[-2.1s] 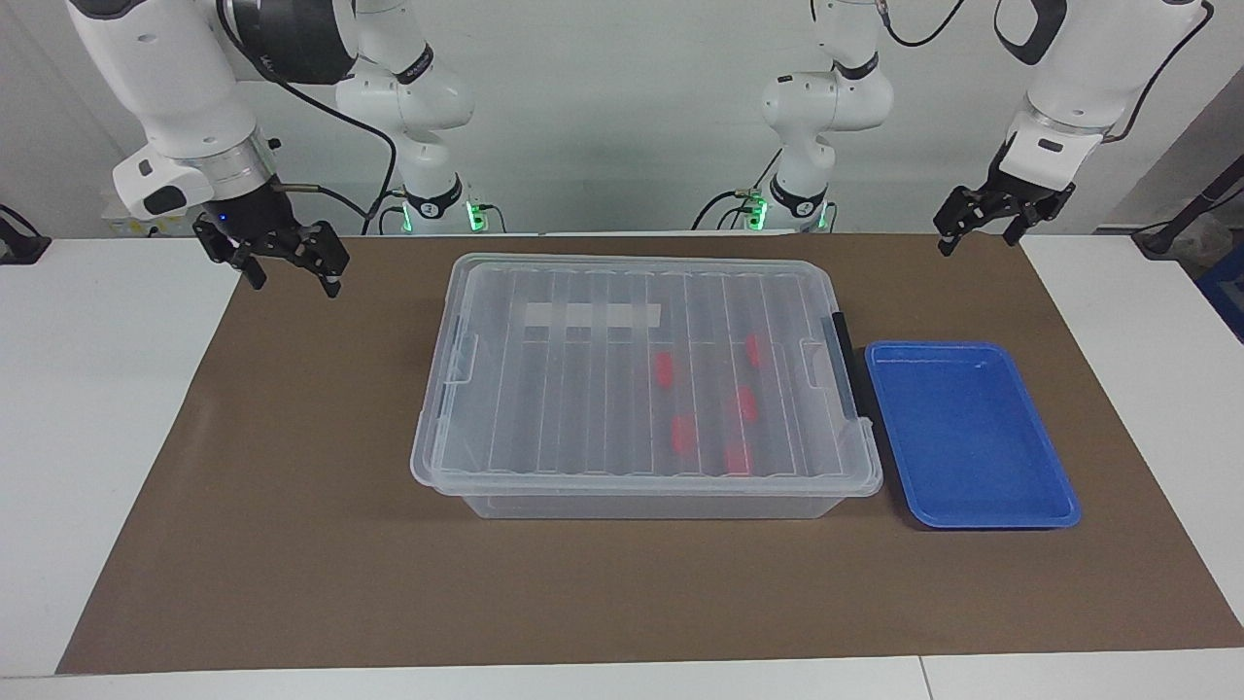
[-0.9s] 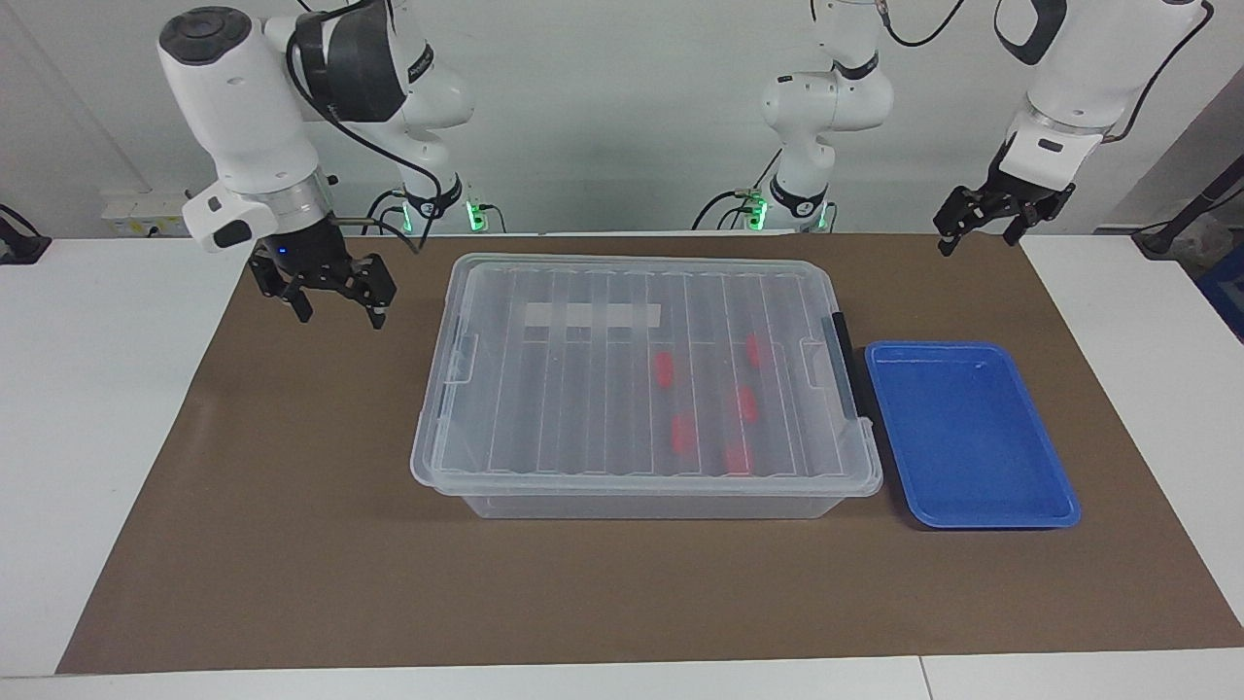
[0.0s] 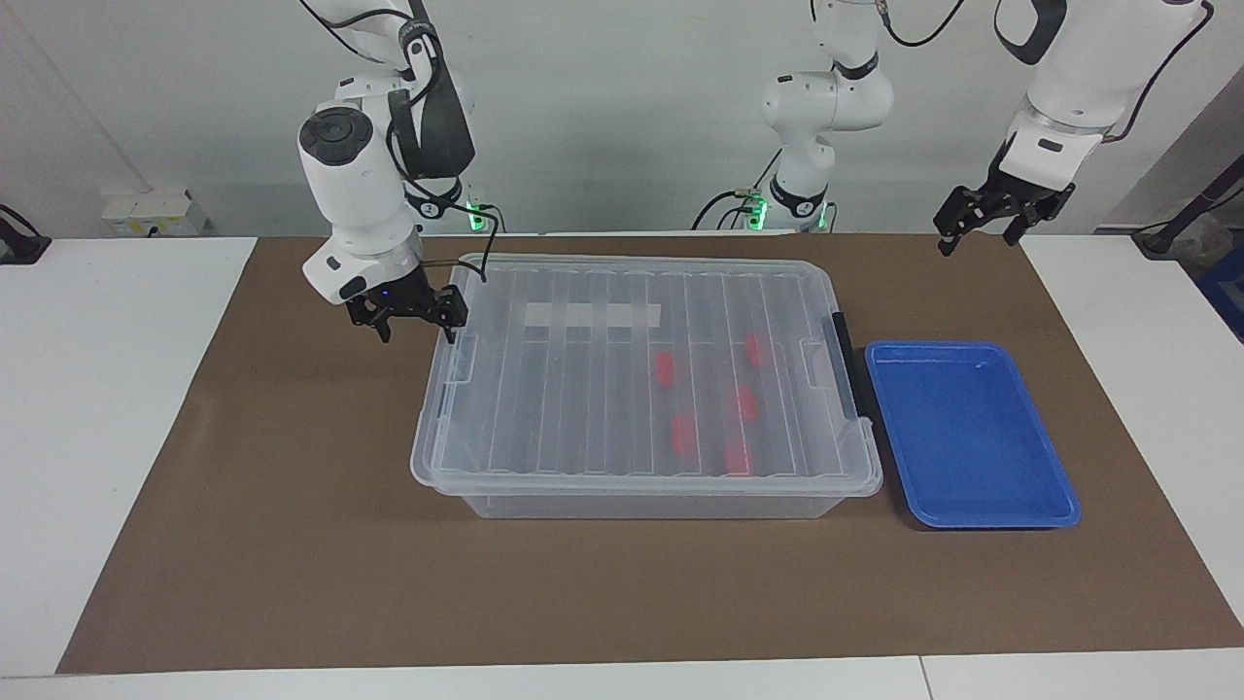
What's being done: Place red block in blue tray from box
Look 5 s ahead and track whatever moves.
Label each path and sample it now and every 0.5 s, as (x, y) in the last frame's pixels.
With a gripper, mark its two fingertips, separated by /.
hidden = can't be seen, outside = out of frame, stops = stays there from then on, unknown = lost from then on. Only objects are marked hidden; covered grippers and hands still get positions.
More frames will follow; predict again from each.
clear plastic box lid: (643, 371) (598, 370) (553, 370) (502, 366) (482, 366) stops
robot's left gripper: (949, 250)/(1010, 240) (949, 250)/(1010, 240) (949, 250)/(1010, 240) (949, 250)/(1010, 240) (949, 250)/(1010, 240) (947, 249)/(1008, 239) (907, 252)/(969, 243) (841, 290)/(900, 278) (769, 379)/(823, 365) (727, 403)/(776, 387) (725, 417)/(771, 402)
robot's right gripper: (389, 338)/(449, 339) (345, 344)/(406, 339) (302, 347)/(365, 339) (254, 346)/(318, 333) (237, 344)/(302, 331) (228, 326)/(295, 315) (270, 304)/(340, 300) (284, 274)/(355, 279) (272, 264)/(342, 273) stops

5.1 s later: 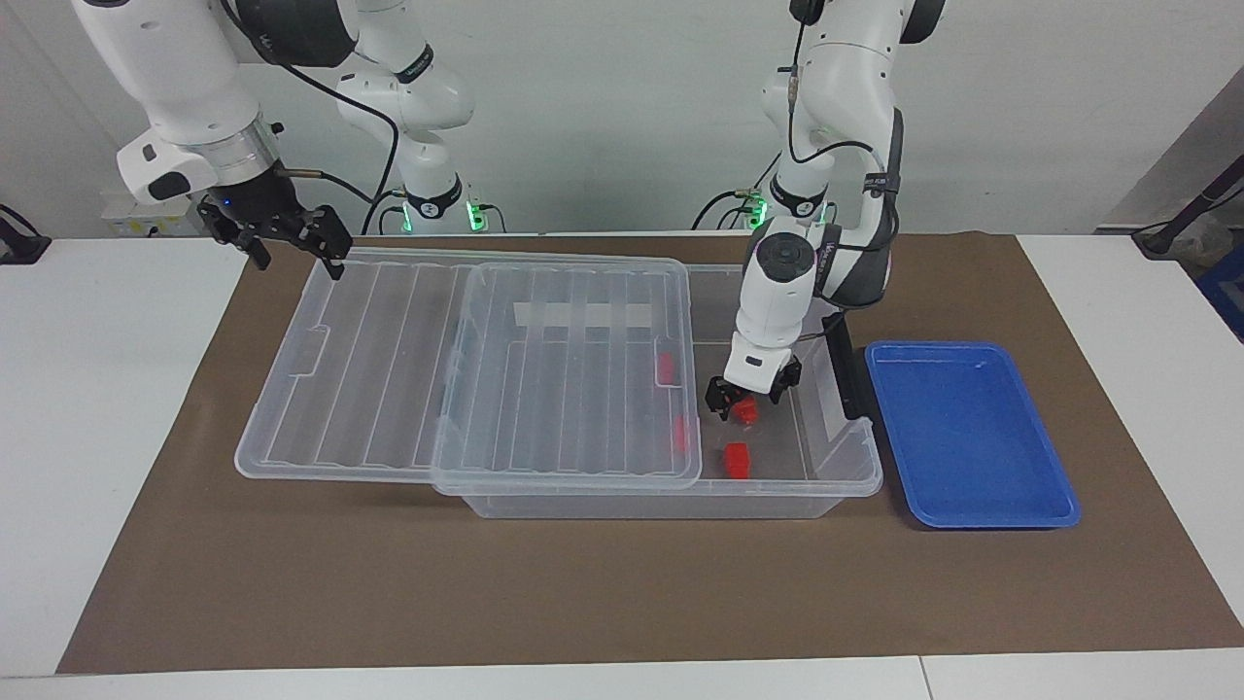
clear plastic box lid: (482, 366) (482, 366) (482, 366) (482, 366) (482, 366) (484, 366) (493, 366) (547, 367) (592, 367) (647, 369) (647, 369)
red block: (744, 408) (745, 408) (750, 405) (785, 385) (873, 349) (966, 335) (1007, 363) (997, 389) (975, 410) (962, 424) (959, 423)
robot's left gripper: (725, 417)/(771, 402) (731, 417)/(761, 407) (739, 414)/(756, 408) (771, 392)/(789, 384) (853, 351)/(870, 340) (978, 332)/(1000, 328) (994, 367)/(1016, 366) (983, 395)/(1004, 395) (959, 421)/(979, 422) (951, 427)/(971, 428) (949, 427)/(970, 429)
robot's right gripper: (267, 264)/(336, 274) (267, 264)/(335, 274) (259, 268)/(327, 279) (273, 293)/(296, 297) (260, 328)/(260, 328) (259, 347)/(259, 348) (283, 354)/(284, 354) (341, 357)/(342, 357) (407, 352)/(407, 352) (435, 350)/(436, 350) (435, 350)/(436, 350)

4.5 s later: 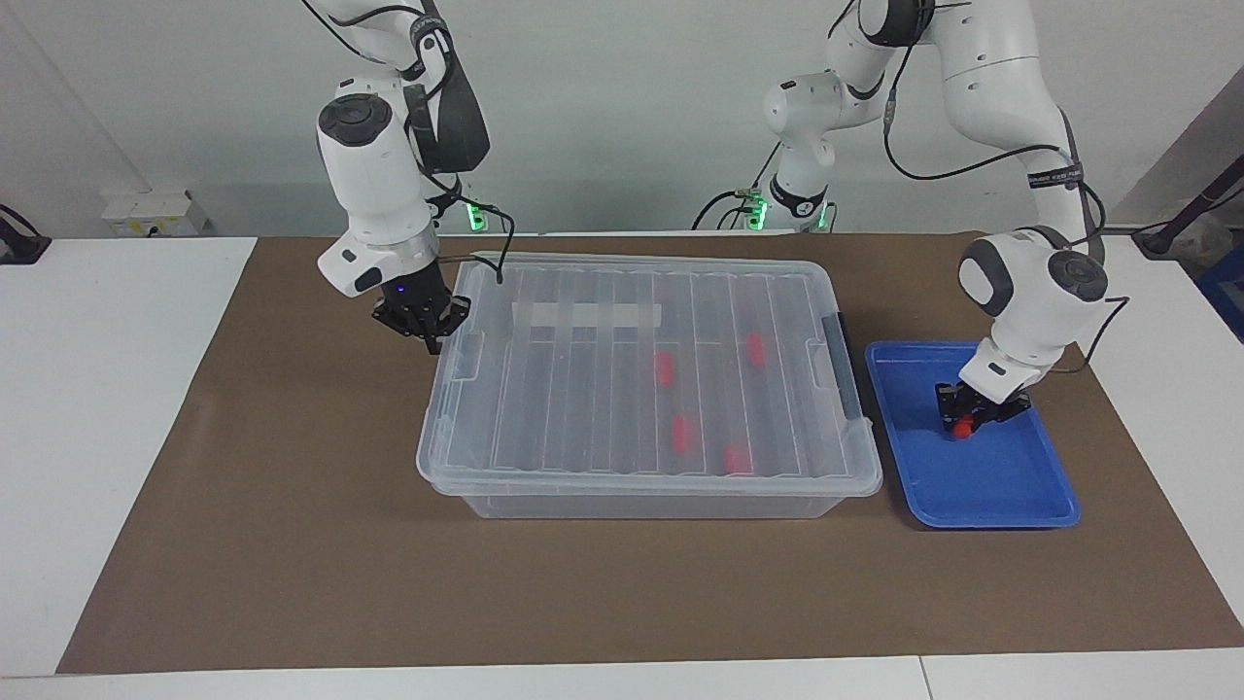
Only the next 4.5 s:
robot's left gripper: (951, 427)/(971, 428) (949, 427)/(970, 429) (944, 426)/(977, 428) (963, 397)/(1002, 400) (957, 330)/(1015, 329) (936, 262)/(1004, 263) (908, 266)/(976, 269) stops
robot's right gripper: (435, 350)/(436, 350) (435, 350)/(436, 350) (422, 345)/(423, 345) (311, 291)/(355, 298) (227, 264)/(296, 274) (250, 262)/(319, 271) (253, 259)/(322, 268) (254, 259)/(323, 267) (263, 260)/(333, 266) (263, 260)/(333, 267)

